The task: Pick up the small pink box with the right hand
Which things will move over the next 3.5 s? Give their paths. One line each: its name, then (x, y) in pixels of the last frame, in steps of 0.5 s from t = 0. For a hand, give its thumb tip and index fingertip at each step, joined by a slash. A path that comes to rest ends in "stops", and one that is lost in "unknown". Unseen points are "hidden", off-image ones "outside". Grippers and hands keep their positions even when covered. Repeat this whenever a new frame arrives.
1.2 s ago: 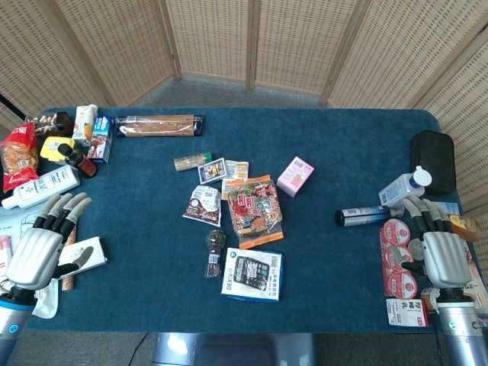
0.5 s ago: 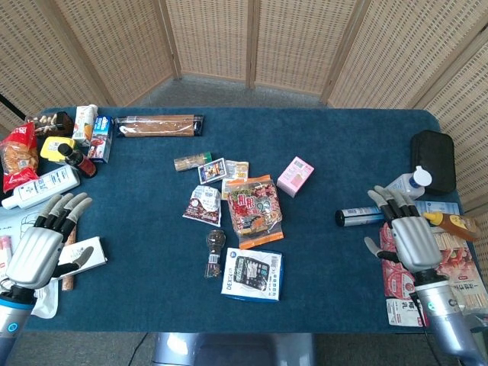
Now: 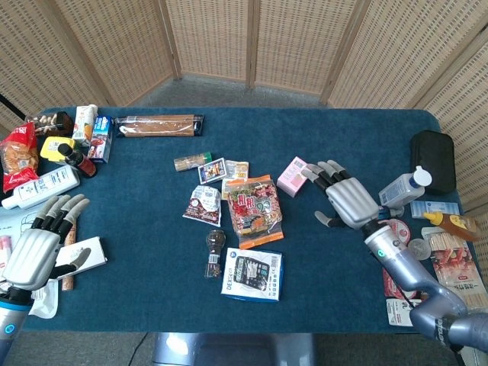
small pink box: (295, 177) (295, 177) (295, 177) (295, 177) (295, 177) (297, 181) (303, 170) (309, 153)
right robot hand: (316, 213)/(303, 172) (298, 201)/(280, 165) (295, 195)/(275, 165) (299, 195)/(277, 167) (303, 195)/(279, 168) (300, 196)/(283, 173) (307, 185)/(291, 159) (313, 171)/(297, 141)

